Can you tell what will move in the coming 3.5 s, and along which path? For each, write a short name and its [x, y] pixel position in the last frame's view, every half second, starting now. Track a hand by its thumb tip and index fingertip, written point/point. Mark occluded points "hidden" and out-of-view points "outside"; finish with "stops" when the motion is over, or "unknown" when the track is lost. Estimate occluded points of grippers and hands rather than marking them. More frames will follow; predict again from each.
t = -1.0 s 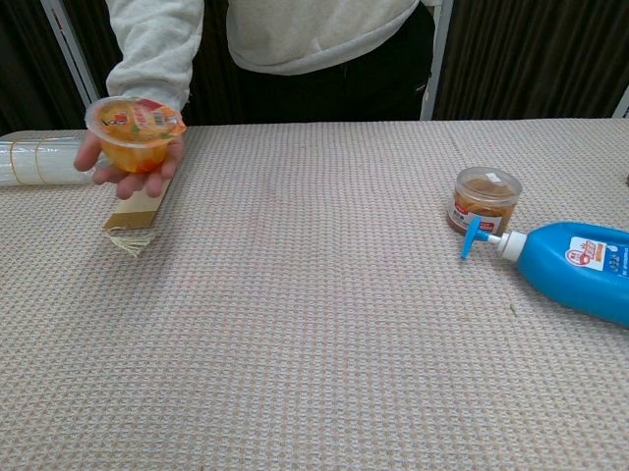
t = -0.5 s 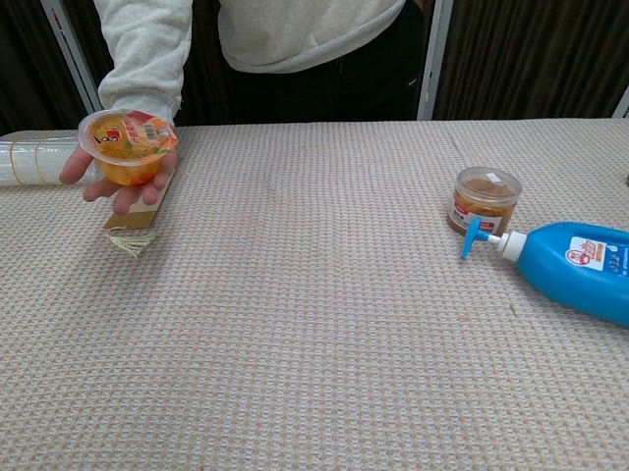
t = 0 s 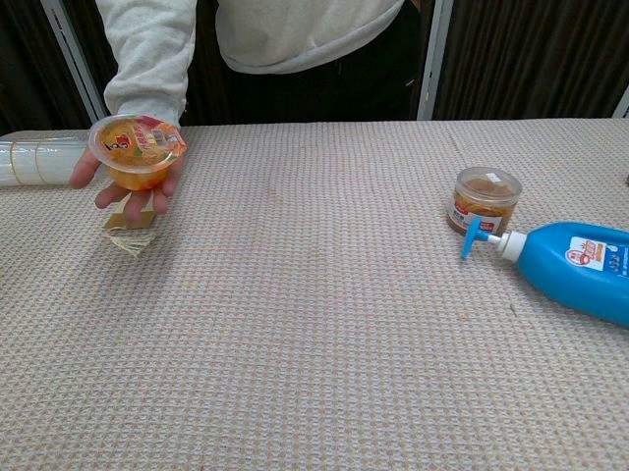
orange fruit jelly cup: [137, 151] [137, 152] [138, 153] [145, 144] [143, 104] [62, 179] [51, 268] [88, 274]
five-fingered robot hand: outside [75, 180]/[122, 88] [123, 185]/[163, 111] [143, 180]/[172, 121] [148, 146]/[174, 73] [71, 224]/[110, 143] [42, 310]/[93, 232] [39, 312]/[100, 201]
human hand: [75, 184]/[99, 205] [75, 186]/[100, 208] [74, 187]/[102, 208] [74, 192]/[105, 218] [78, 192]/[116, 224] [81, 188]/[121, 221] [85, 184]/[121, 218] [88, 183]/[125, 216]

